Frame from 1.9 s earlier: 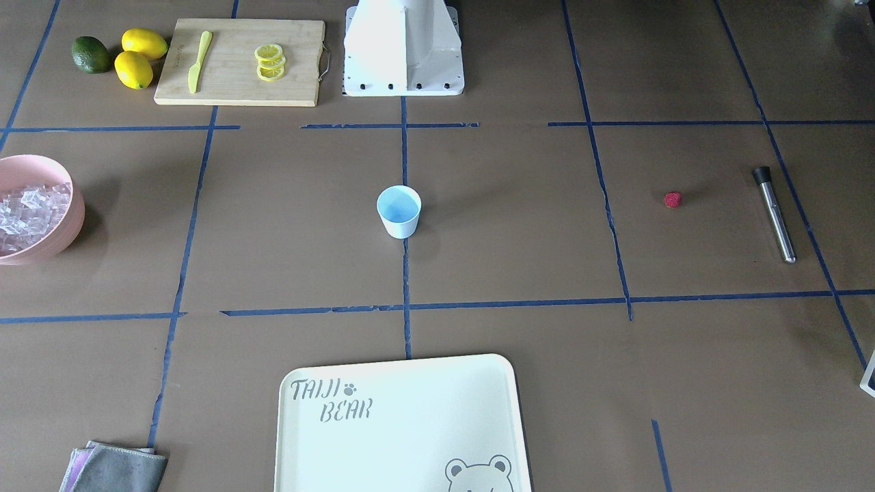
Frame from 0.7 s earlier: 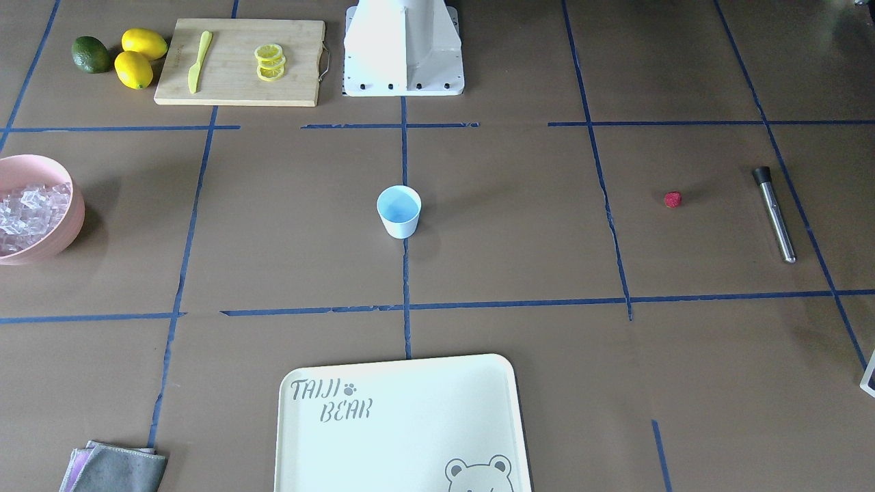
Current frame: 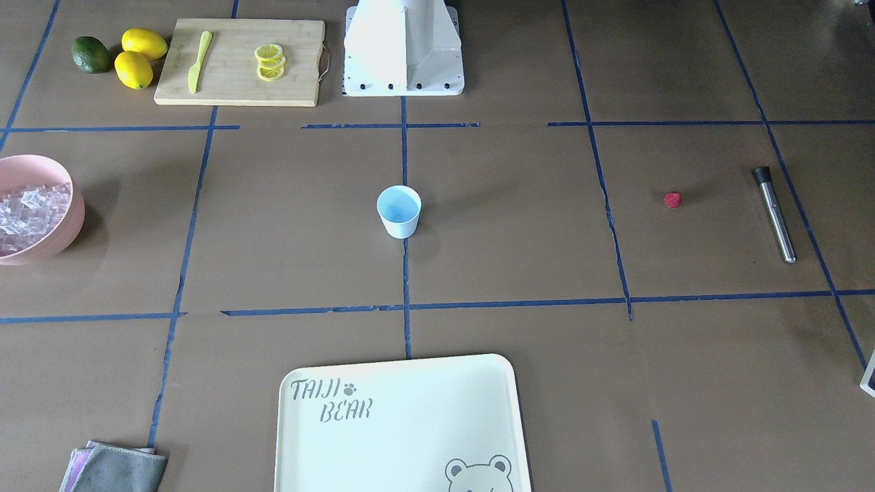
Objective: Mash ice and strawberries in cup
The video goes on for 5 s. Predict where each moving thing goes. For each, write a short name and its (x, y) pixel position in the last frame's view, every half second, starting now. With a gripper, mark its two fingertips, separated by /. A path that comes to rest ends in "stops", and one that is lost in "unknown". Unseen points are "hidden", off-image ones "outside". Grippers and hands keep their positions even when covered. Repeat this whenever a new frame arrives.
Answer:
clear ice cube: (19, 206) (19, 206) (19, 206) (19, 206) (19, 206) (19, 206) (19, 206) (19, 206) (24, 205) (33, 203) (42, 200)
robot's right gripper: outside outside outside (29, 184)/outside (46, 187)/(1, 187) (51, 197)/(10, 197) (52, 200)/(15, 200) (52, 201)/(17, 201) (52, 201)/(23, 201) (36, 189)/(23, 190) (43, 189)/(29, 190)

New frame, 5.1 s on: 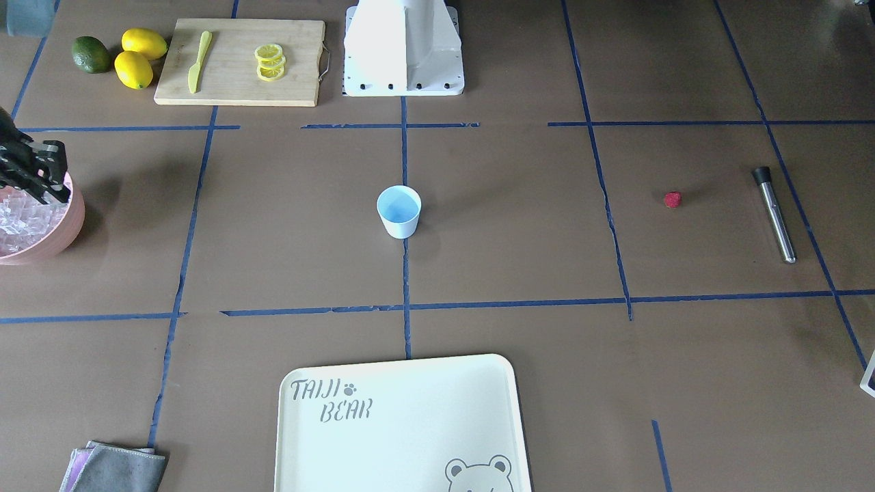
clear ice cube: (45, 200) (194, 214) (336, 228) (363, 218) (390, 208) hidden hidden hidden hidden hidden hidden
robot's right gripper: (68, 199)/(53, 200) (208, 227)/(193, 228) (348, 228)/(335, 228) (404, 214)/(391, 215) (409, 206)/(397, 206) (411, 206)/(395, 206) (427, 202)/(380, 203) (419, 208)/(366, 209) (330, 208)/(273, 204) (186, 180)/(125, 182) (62, 168)/outside

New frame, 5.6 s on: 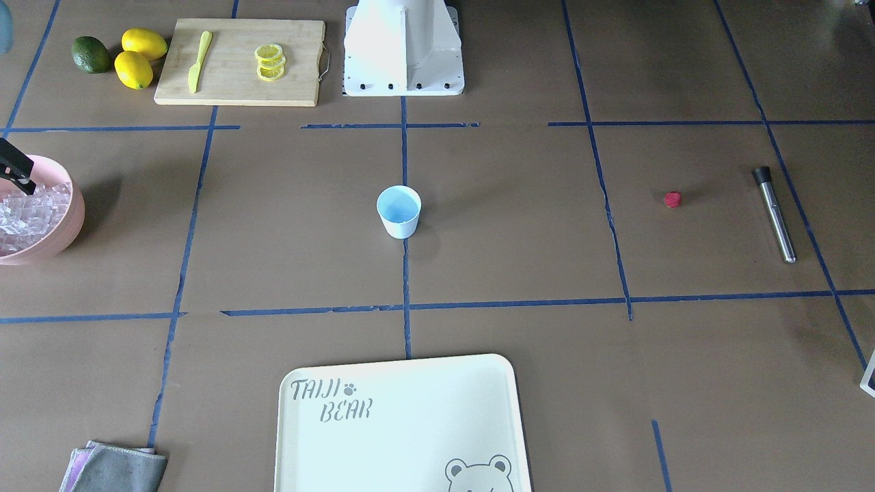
robot's right gripper: (32, 193)/outside (25, 206)/outside (20, 208)/outside (20, 211)/outside (18, 210)/outside (19, 209)/outside (23, 211)/outside (18, 211)/outside (9, 203)/outside outside (95, 167)/(79, 167)

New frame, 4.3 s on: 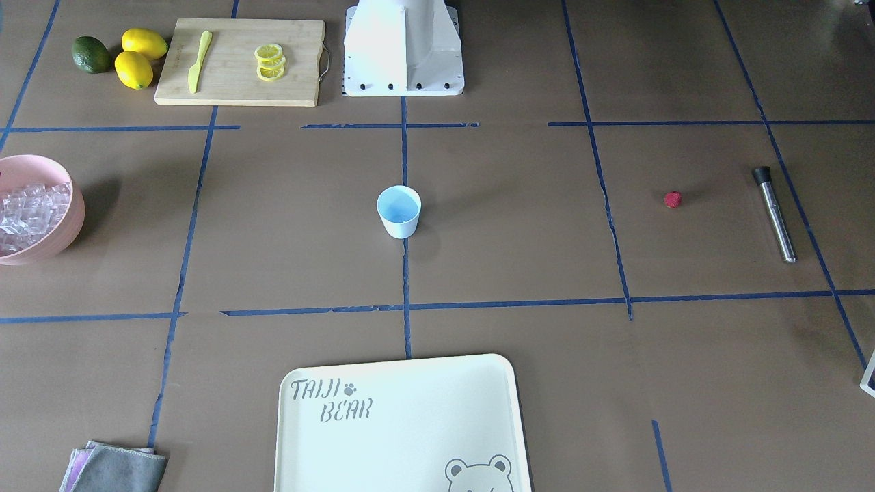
clear ice cube: hidden (33, 168) (158, 176) (298, 185) (388, 193) (398, 200) (400, 208) (399, 215) stops
robot's right gripper: outside (35, 165)/(19, 165) (216, 169)/(201, 168) (357, 182)/(344, 181) (404, 195)/(392, 194) (408, 199)/(396, 198) (413, 199)/(391, 197) (418, 198)/(386, 195) (425, 196)/(380, 192) (425, 193)/(373, 188) (329, 179)/(271, 177)

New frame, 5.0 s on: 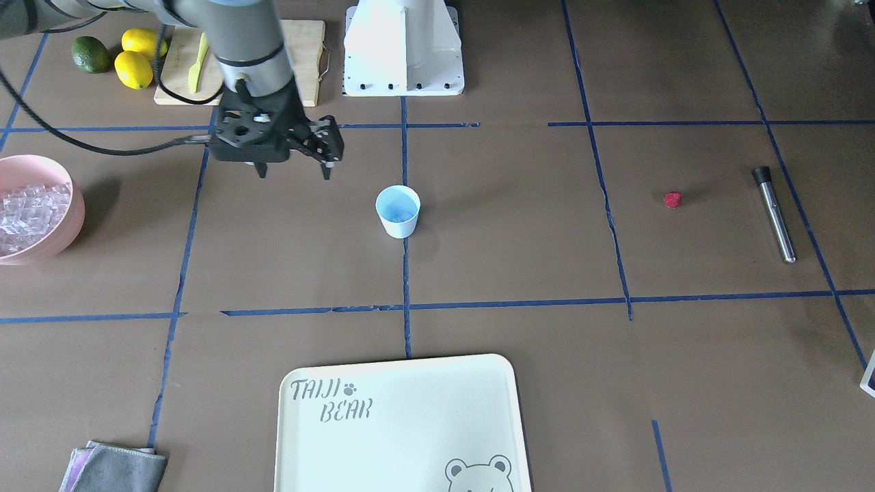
clear ice cube: hidden hidden hidden hidden hidden hidden hidden hidden hidden (3, 215) (76, 209)
robot's right gripper: (328, 179)/(270, 177) (152, 163)/(87, 162) (67, 173)/(5, 175) (47, 201)/outside (41, 215)/outside (39, 221)/outside (32, 223)/outside (30, 224)/(1, 224) (19, 226)/(6, 226) outside (97, 212)/(82, 212)

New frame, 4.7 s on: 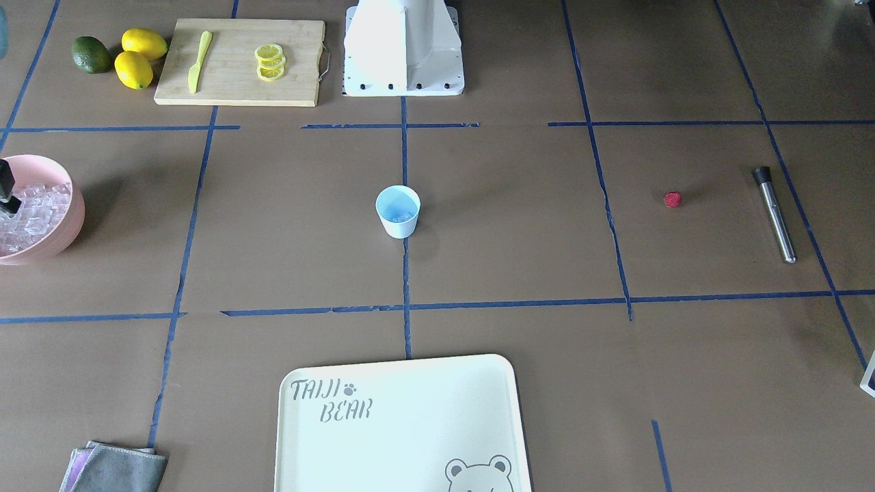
clear ice cube: (3, 215) (137, 204) (270, 194) (378, 188) (394, 198) (398, 201) (399, 200) (400, 201) (400, 205) stops
robot's right gripper: (20, 209)/(6, 208) (188, 205)/(174, 204) (330, 185)/(317, 184) (390, 190)/(378, 189) (401, 198)/(389, 197) (405, 200)/(393, 199) (407, 200)/(394, 199) (414, 200)/(395, 199) (421, 200)/(388, 198) (430, 201)/(378, 197) (404, 215)/(350, 211)

